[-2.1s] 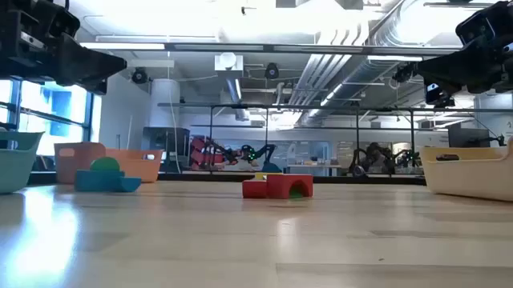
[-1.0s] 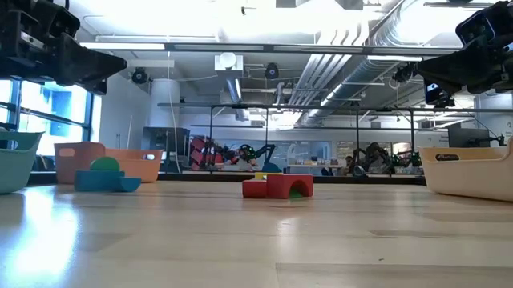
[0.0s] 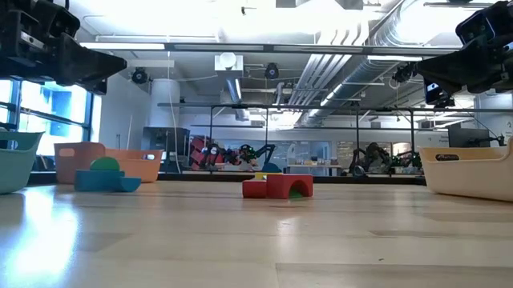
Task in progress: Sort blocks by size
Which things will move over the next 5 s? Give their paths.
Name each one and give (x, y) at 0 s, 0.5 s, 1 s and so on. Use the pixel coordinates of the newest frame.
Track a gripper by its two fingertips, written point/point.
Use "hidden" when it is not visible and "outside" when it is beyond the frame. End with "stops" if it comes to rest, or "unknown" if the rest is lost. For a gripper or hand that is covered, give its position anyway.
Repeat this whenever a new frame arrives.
robot's right gripper: (417, 70)/(416, 70) outside (408, 41)/(405, 43) (505, 69)/(450, 98) outside outside outside outside outside outside outside

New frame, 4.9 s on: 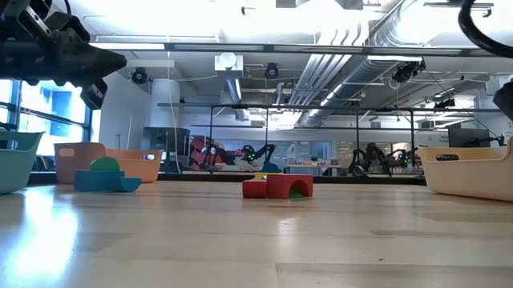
robot's right gripper: outside outside outside outside outside outside outside (443, 104)/(446, 103) (484, 141)/(492, 133) (482, 177)/(498, 169) (476, 179)/(494, 169)

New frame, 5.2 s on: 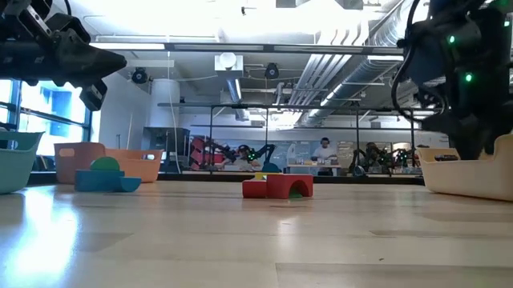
green half-round block: (105, 165) (105, 165) (105, 165) (105, 165) (105, 165) (105, 165) (105, 165) (106, 165) (145, 172) (170, 178) (170, 178)
robot's left gripper: (125, 64)/(124, 62) (126, 64)/(125, 63) (136, 66)/(136, 65) (136, 35)/(136, 35) (177, 55)/(177, 55) (170, 87)/(170, 87) (100, 120)/(104, 121) (90, 153)/(100, 157) (105, 165)/(115, 166) (132, 154)/(139, 146) (113, 168)/(123, 162)
robot's right gripper: (468, 165)/(491, 153) (372, 63)/(390, 69) (313, 97)/(328, 102) (270, 118)/(284, 122) (258, 109)/(270, 117) (257, 98)/(268, 111) (258, 103)/(269, 114) (259, 103)/(270, 115) stops

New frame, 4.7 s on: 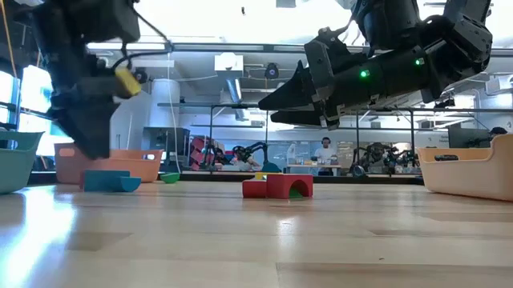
blue rectangular block: (107, 181) (104, 181) (102, 181) (103, 180) (90, 148) (48, 73) hidden hidden hidden hidden hidden
blue half-round block: (127, 184) (127, 184) (127, 184) (129, 184) (132, 184) (137, 185) stops
robot's left gripper: (93, 159)/(104, 158) (124, 165)/(133, 158) (103, 169)/(111, 167) (103, 184)/(107, 183) (151, 143)/(151, 143) (166, 1)/(165, 1) outside outside outside outside (125, 80)/(132, 77)
robot's right gripper: (259, 106)/(270, 118) (260, 110)/(271, 121) (260, 111)/(271, 121) (260, 111)/(271, 121) (260, 111)/(271, 122) (262, 119)/(274, 129) (262, 118)/(273, 128) stops

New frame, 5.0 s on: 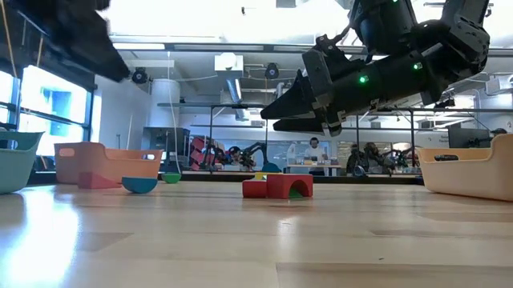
robot's left gripper: (125, 80)/(132, 77) (149, 135)/(160, 137) (142, 168)/(152, 174) (151, 141)/(161, 145) (191, 129)/(200, 129) (230, 120)/(236, 119) (241, 141)/(246, 142) (183, 138)/(182, 140) (136, 138)/(143, 140) (93, 143)/(105, 146) (80, 170)/(98, 173)
robot's right gripper: (261, 115)/(273, 126) (261, 118)/(274, 129) (261, 118)/(274, 130) (262, 121)/(275, 133) (266, 127)/(280, 134) (274, 124)/(283, 127) (274, 129)/(281, 137) (265, 120)/(275, 132) (267, 121)/(278, 130) stops

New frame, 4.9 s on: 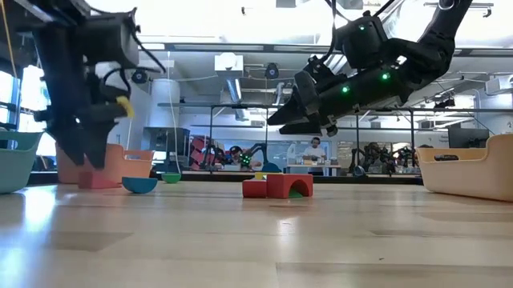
red wedge block: (98, 181) (98, 181) (100, 181) (146, 128) (137, 122) hidden hidden hidden hidden hidden hidden
robot's left gripper: (82, 165)/(99, 169) (80, 184)/(96, 186) (90, 188)/(96, 188) (161, 130)/(166, 127) (112, 119)/(118, 121) (101, 156)/(106, 159) (98, 145)/(109, 151) (153, 112)/(163, 111) (204, 85)/(205, 77) (218, 67)/(216, 56) (217, 69)/(216, 58)
robot's right gripper: (268, 121)/(279, 130) (268, 121)/(279, 130) (268, 122)/(279, 131) (273, 136)/(282, 140) (292, 132)/(300, 134) (290, 129)/(298, 131) (290, 126)/(298, 128) (289, 109)/(297, 114) (288, 111)/(296, 117) (273, 108)/(281, 117) (270, 98)/(277, 109)

